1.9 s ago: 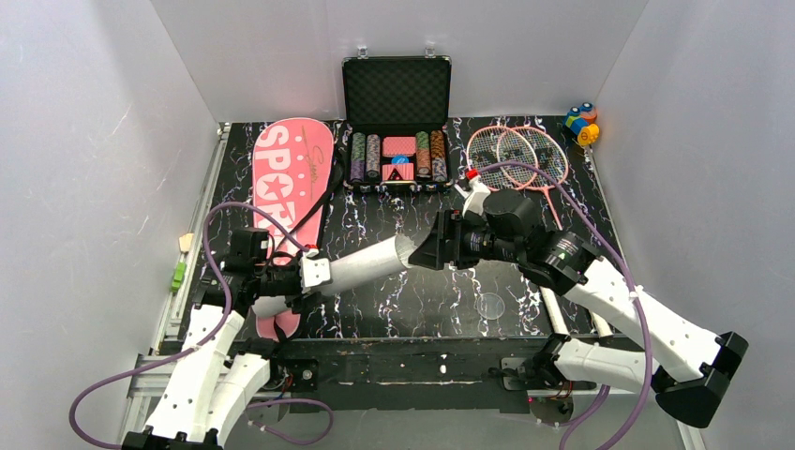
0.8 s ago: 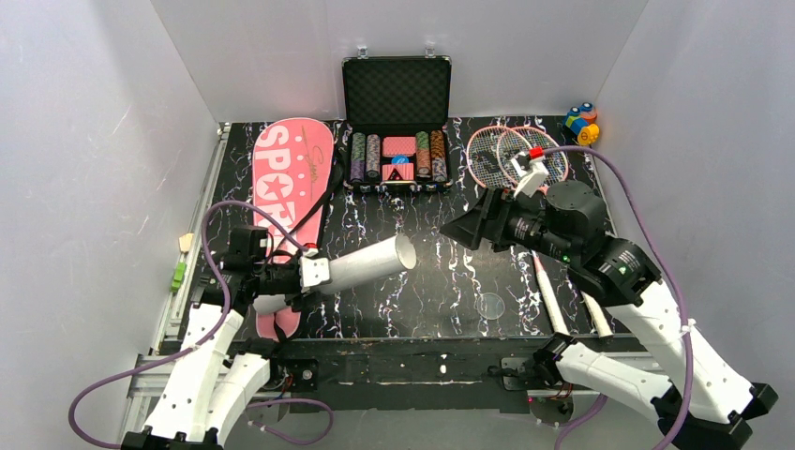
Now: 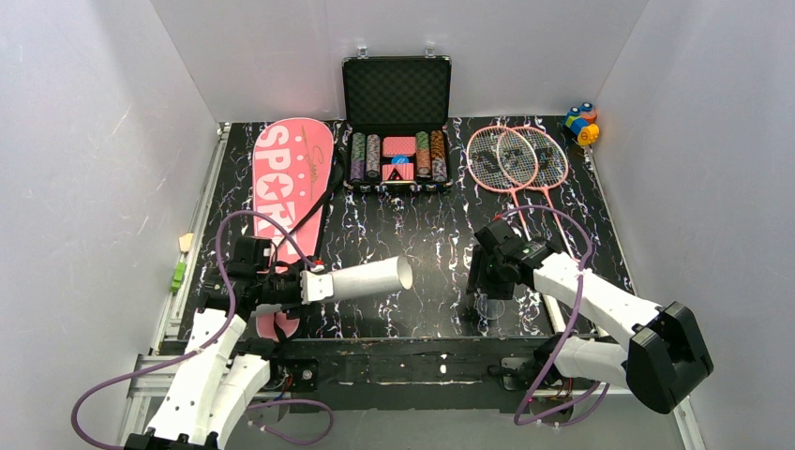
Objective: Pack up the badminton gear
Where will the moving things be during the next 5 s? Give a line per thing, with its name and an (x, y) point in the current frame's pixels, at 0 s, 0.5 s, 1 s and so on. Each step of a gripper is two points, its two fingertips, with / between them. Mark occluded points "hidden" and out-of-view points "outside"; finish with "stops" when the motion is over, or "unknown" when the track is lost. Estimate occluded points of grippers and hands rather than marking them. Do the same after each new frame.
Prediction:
clear round lid: (491, 305) (490, 304) (484, 301) (463, 266) (450, 268) (424, 264) (409, 261) (406, 265) stops
robot's right gripper: (468, 290)/(489, 296) (471, 300)/(486, 304) (473, 299)/(473, 299) (453, 247)/(453, 247) (447, 268)/(447, 268) (424, 265)/(424, 265) (410, 262)/(410, 262) (405, 272)/(405, 272) (403, 275)/(403, 275) (403, 282)/(403, 274) (404, 275)/(405, 267)

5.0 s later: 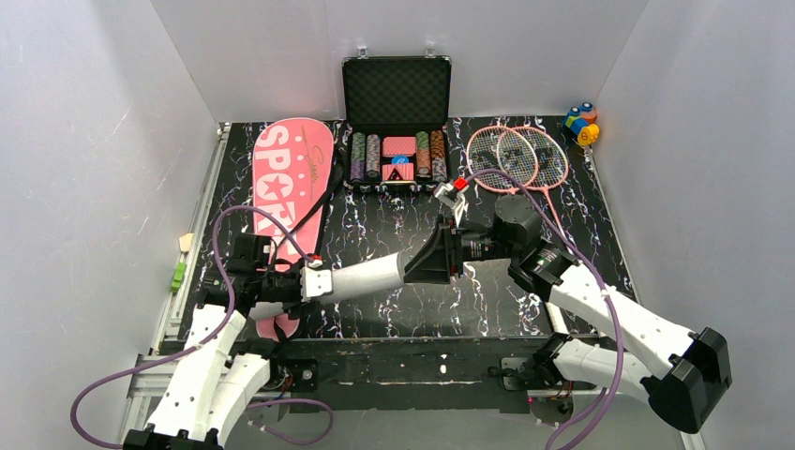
white shuttlecock tube: (332, 287) (331, 288) (330, 288) (330, 285) (330, 279) (304, 232) (248, 232) (229, 242) (229, 249) stops
clear round lid: (405, 266) (405, 267) (405, 267) (405, 264) (403, 256) (360, 167) (263, 161) (230, 172) (231, 181) stops
robot's left gripper: (325, 281)/(327, 305) (325, 282)/(327, 305) (324, 281)/(326, 305) (323, 281)/(325, 305) (325, 276)/(328, 299) (308, 235)/(319, 254) (224, 235)/(243, 232) (227, 253)/(246, 249) (216, 262)/(248, 260) (207, 223)/(244, 228) (290, 240)/(317, 257)
robot's right gripper: (404, 278)/(405, 269) (400, 263)/(401, 261) (398, 261)/(398, 261) (398, 262)/(399, 261) (404, 263)/(404, 261) (433, 221)/(446, 216) (445, 233)/(462, 233) (447, 237)/(464, 238) (443, 237)/(463, 239) (443, 237)/(468, 241) (448, 243)/(474, 248)

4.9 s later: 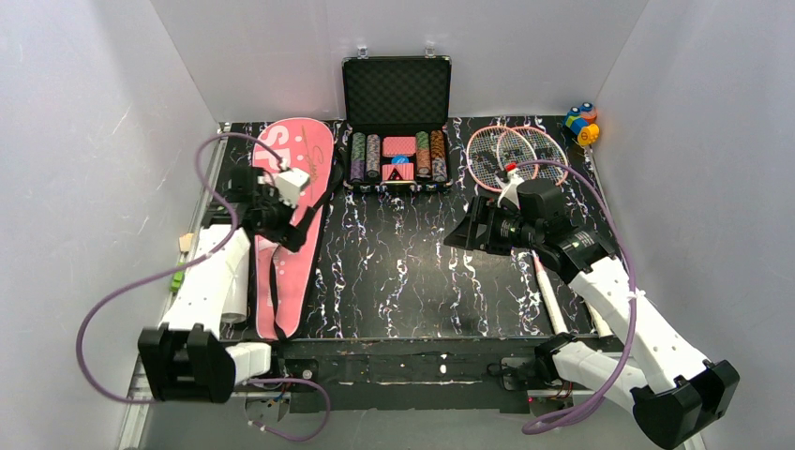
robot's left gripper: (273, 224)/(303, 241) (300, 241)/(325, 258) (307, 244)/(320, 253) (312, 250)/(315, 252) (315, 247)/(315, 247) (313, 227)/(313, 227) (314, 241)/(331, 254) (316, 245)/(323, 250) (320, 248)/(320, 248) (320, 240)/(320, 240) (267, 217)/(282, 221)
robot's right gripper: (446, 239)/(471, 244) (450, 245)/(475, 251) (450, 242)/(473, 248) (452, 242)/(475, 249) (453, 242)/(474, 248) (453, 242)/(472, 247) (450, 241)/(471, 248) (449, 241)/(470, 248) (449, 241)/(469, 247) (437, 237)/(454, 244) (334, 218)/(358, 220)

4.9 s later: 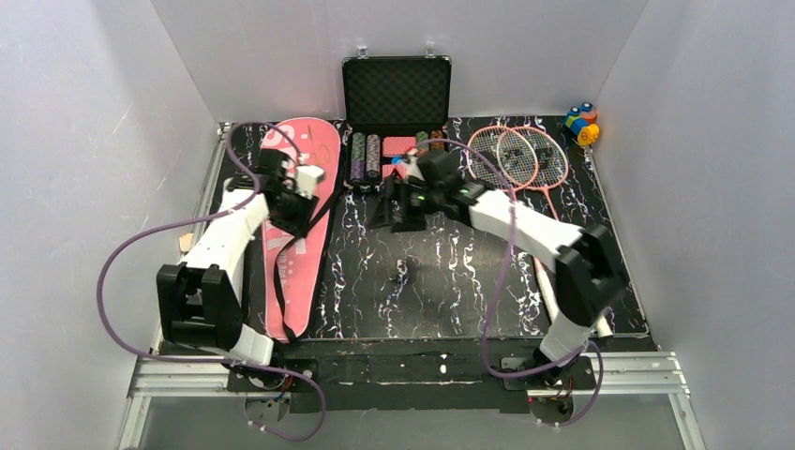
pink racket bag: (298, 220) (298, 220) (298, 220) (298, 220) (298, 220) (299, 224) (308, 227) (322, 222) (349, 210) (361, 208) (367, 216)
robot's left gripper: (296, 231)/(304, 235) (259, 217)/(276, 221) (260, 231)/(275, 236) (265, 245)/(274, 248) (267, 245)/(272, 247) (272, 246)/(278, 249) (262, 194)/(292, 213) (282, 219)/(306, 247) (314, 229)/(333, 259) (333, 211)/(354, 241) (345, 223)/(346, 224)
robot's right gripper: (368, 225)/(391, 230) (322, 230)/(346, 232) (317, 230)/(336, 232) (315, 226)/(326, 228) (310, 223)/(323, 228) (317, 227)/(317, 227) (310, 213)/(310, 213) (309, 205)/(309, 205) (333, 200)/(333, 200) (358, 187)/(358, 187) (366, 197)/(366, 197)

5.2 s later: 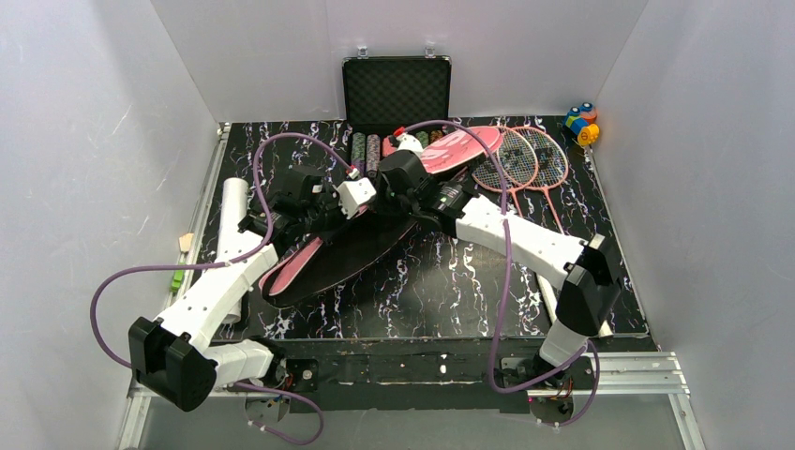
pink racket bag: (370, 221) (369, 222) (369, 224) (369, 226) (371, 226) (375, 229) (376, 227) (376, 227) (375, 227) (370, 233) (357, 234)
robot's left gripper: (345, 223)/(346, 224) (344, 224)/(345, 225) (347, 225)/(347, 226) (348, 231)/(348, 231) (348, 241)/(349, 242) (349, 223)/(366, 254) (368, 233)/(381, 267) (372, 229)/(386, 263) (370, 249)/(371, 252) (357, 229)/(357, 229) (343, 223)/(343, 223)
robot's right gripper: (367, 199)/(372, 199) (390, 200)/(414, 213) (409, 185)/(428, 206) (421, 172)/(438, 195) (429, 183)/(429, 184) (423, 187)/(423, 187) (417, 183)/(418, 183) (414, 178)/(414, 178) (414, 177)/(414, 178) (404, 184)/(428, 196) (474, 184)/(502, 196)

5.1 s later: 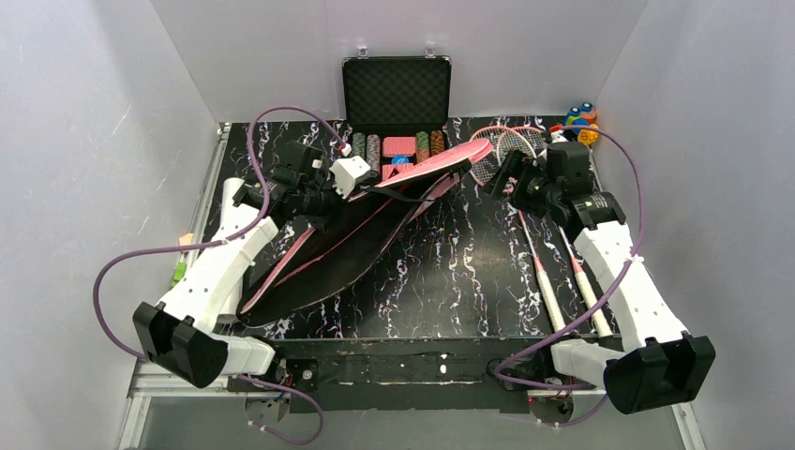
pink racket bag: (355, 234) (350, 227) (349, 225) (348, 224) (349, 225) (347, 228) (353, 225) (362, 221) (367, 220) (371, 226) (375, 234)
pink badminton racket: (519, 219) (519, 219) (519, 219) (515, 220) (504, 220) (497, 213) (479, 241) (457, 284) (435, 301) (424, 287) (417, 269)
robot's left gripper: (338, 220)/(338, 220) (332, 218)/(333, 218) (329, 219)/(329, 219) (327, 218)/(327, 218) (328, 219)/(329, 219) (329, 221)/(329, 221) (348, 222)/(349, 222) (359, 216)/(359, 216) (361, 218)/(361, 218) (365, 230)/(365, 230) (371, 241)/(371, 241)
robot's right gripper: (483, 188)/(513, 201) (514, 213)/(541, 226) (514, 209)/(536, 216) (514, 220)/(525, 223) (506, 221)/(506, 221) (496, 214)/(496, 214) (475, 268)/(475, 268) (463, 320)/(463, 320) (439, 317)/(439, 317) (417, 281)/(417, 281) (406, 239)/(406, 239)

